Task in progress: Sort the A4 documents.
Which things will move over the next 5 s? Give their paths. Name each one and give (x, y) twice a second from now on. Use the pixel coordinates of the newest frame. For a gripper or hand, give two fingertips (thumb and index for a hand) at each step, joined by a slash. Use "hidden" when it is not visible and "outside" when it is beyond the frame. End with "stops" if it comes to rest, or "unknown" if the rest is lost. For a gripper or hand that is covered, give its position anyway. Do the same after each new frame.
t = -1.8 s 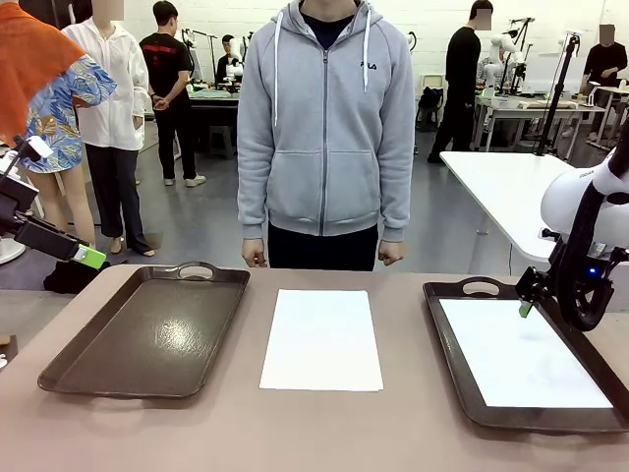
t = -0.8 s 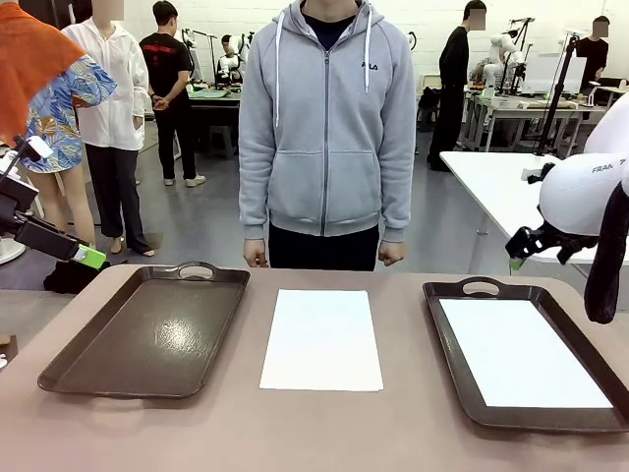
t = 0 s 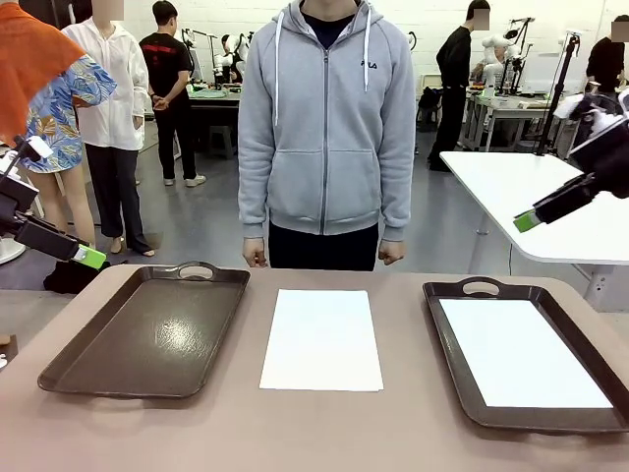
hand on the left: (262, 263)/(255, 264) (264, 262)/(256, 264) (265, 261)/(258, 264) (262, 263)/(254, 265) (259, 265)/(252, 265) (260, 265)/(252, 265) (260, 265)/(253, 265) (267, 259)/(258, 261) (288, 272)/(265, 282) (296, 291)/(271, 297) (286, 284)/(275, 288)
hand on the right: (380, 258)/(387, 262) (378, 257)/(385, 261) (376, 257)/(383, 261) (377, 259)/(383, 263) (377, 263)/(384, 267) (378, 264)/(385, 268) (378, 263)/(385, 267) (374, 256)/(381, 262) (366, 268)/(378, 279) (360, 281)/(377, 298) (366, 283)/(375, 300)
robot's right gripper: (537, 211)/(517, 225) (539, 215)/(533, 227) (555, 221)/(553, 233) (548, 232)/(550, 246) (556, 239)/(558, 254) (567, 239)/(565, 253) stops

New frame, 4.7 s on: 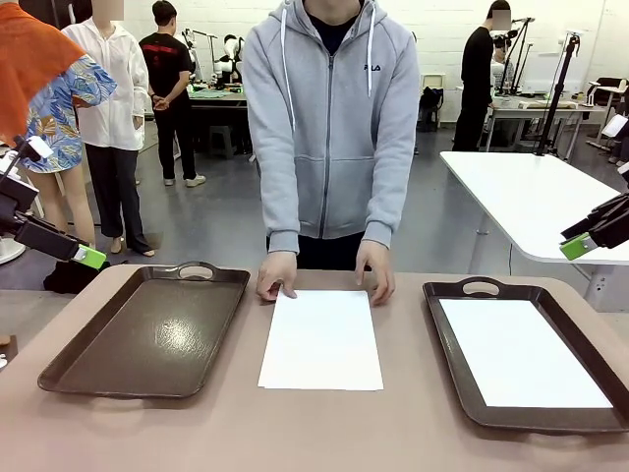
white A4 sheet: (320, 338) (324, 319) (333, 231) (332, 225) (328, 223) (334, 214) (327, 205) (330, 201) (335, 198) (339, 197) (340, 198)
hand on the left: (294, 296)/(274, 297) (281, 275)/(276, 281) (283, 218)/(291, 230) (289, 207)/(279, 211) (286, 206)/(276, 209) (290, 199)/(280, 204) (282, 191)/(276, 197) (224, 228)/(212, 242) (191, 249)/(175, 269) (194, 248)/(177, 267) (198, 249)/(181, 269)
hand on the right: (359, 283)/(375, 301) (371, 283)/(375, 300) (374, 217)/(381, 235) (371, 220)/(384, 228) (368, 221)/(381, 227) (372, 211)/(385, 217) (368, 209)/(379, 215) (371, 205)/(382, 212) (375, 202)/(386, 210) (380, 202)/(390, 209) (382, 202)/(392, 210)

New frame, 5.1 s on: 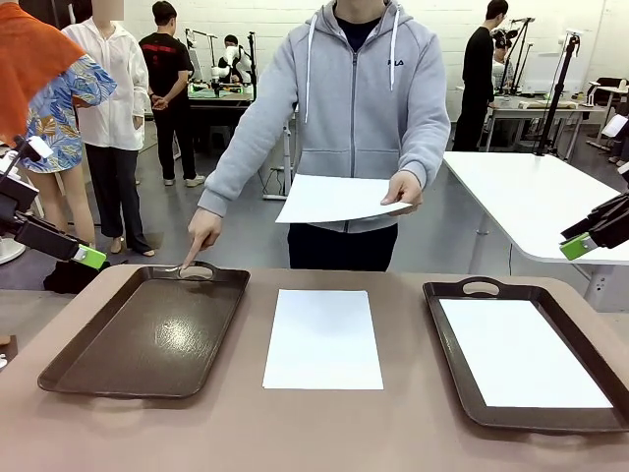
white A4 sheet: (340, 199) (332, 202) (324, 205) (325, 200) stops
hand on the left: (199, 249)/(182, 269) (192, 249)/(176, 269) stops
hand on the right: (382, 203)/(392, 210) (373, 205)/(386, 210) (366, 206)/(380, 209) (366, 202)/(380, 206) stops
robot's left gripper: (100, 263)/(87, 251) (100, 263)/(87, 251) (100, 263)/(87, 251) (100, 263)/(87, 251) (100, 263)/(87, 251) (100, 263)/(87, 251) (129, 239)/(114, 238) (180, 203)/(164, 219) (232, 188)/(223, 216) (258, 171)/(254, 205) (279, 174)/(275, 210)

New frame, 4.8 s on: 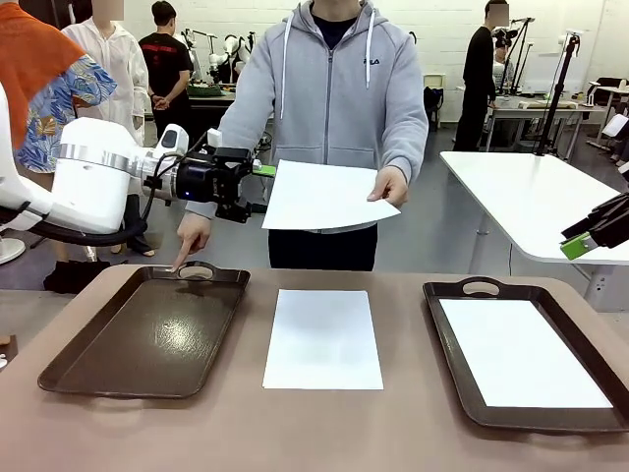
white A4 sheet: (325, 197) (324, 198) (325, 199) (327, 198) (329, 197) (330, 196) (330, 198) (329, 201) (328, 203) (302, 210) (269, 236)
hand on the right: (369, 199)/(382, 205) (368, 201)/(382, 206) (369, 200)/(383, 206) (369, 199)/(384, 204) (370, 198)/(385, 203) (371, 197)/(386, 201) (371, 196)/(387, 201) (371, 196)/(387, 202) (374, 198)/(387, 206) (380, 223)/(389, 236) (379, 239)/(387, 248)
robot's left gripper: (273, 174)/(270, 209) (282, 171)/(279, 208) (290, 170)/(288, 208) (297, 178)/(296, 201) (298, 187)/(298, 189) (298, 187)/(298, 188) (299, 186)/(299, 187) (298, 187)/(298, 187) (298, 187)/(298, 187) (298, 187)/(298, 187) (288, 201)/(288, 202)

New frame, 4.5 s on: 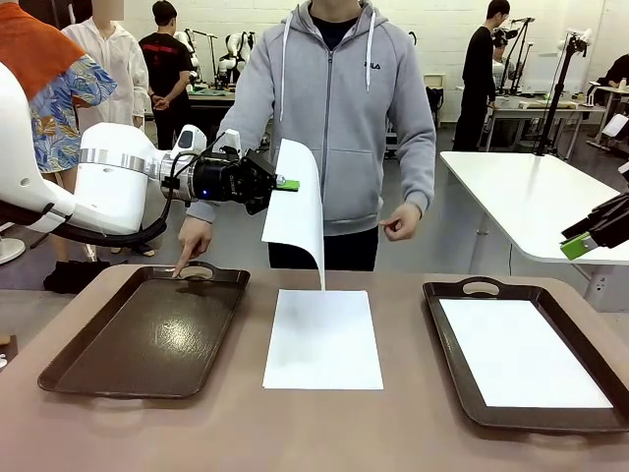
white A4 sheet: (302, 210) (269, 236) (235, 261) (201, 285) (195, 301) (192, 307) (183, 310) (173, 315) (169, 316) (165, 318) (164, 319)
hand on the left: (190, 255)/(173, 276) (190, 253)/(173, 275) (190, 252)/(174, 274) (191, 250)/(174, 271) (192, 247)/(175, 268) (192, 247)/(175, 267) (191, 249)/(174, 267) (190, 248)/(176, 266) (190, 246)/(175, 264) (190, 245)/(173, 264) (188, 243)/(170, 264)
hand on the right: (380, 223)/(389, 236) (379, 239)/(387, 248) (377, 255)/(384, 261) stops
robot's left gripper: (298, 187)/(298, 187) (288, 201)/(288, 202) (237, 219)/(237, 219) (195, 251)/(195, 252) (183, 272)/(183, 273) (172, 278)/(172, 278) (163, 292)/(162, 292) (151, 294)/(151, 294) (149, 300)/(149, 300) (143, 307)/(143, 307) (146, 308)/(135, 312)

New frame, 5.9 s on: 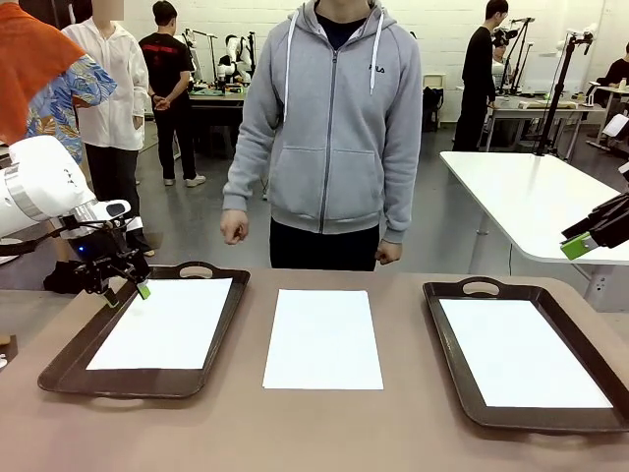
hand on the left: (240, 235)/(230, 243) (265, 245)/(258, 246) (265, 249)/(258, 251) (265, 251)/(258, 254) (265, 250)/(258, 254) (265, 251)/(258, 255) (265, 252)/(258, 256) (265, 252)/(258, 256) (267, 254)/(260, 258) stops
robot's left gripper: (147, 295)/(113, 304) (147, 292)/(113, 301) (147, 292)/(113, 301) (147, 292)/(113, 301) (142, 259)/(107, 264) (143, 244)/(107, 244) (144, 197)/(114, 190) (160, 208)/(134, 201) (141, 218)/(121, 208) (140, 239)/(127, 226) (141, 236)/(130, 224)

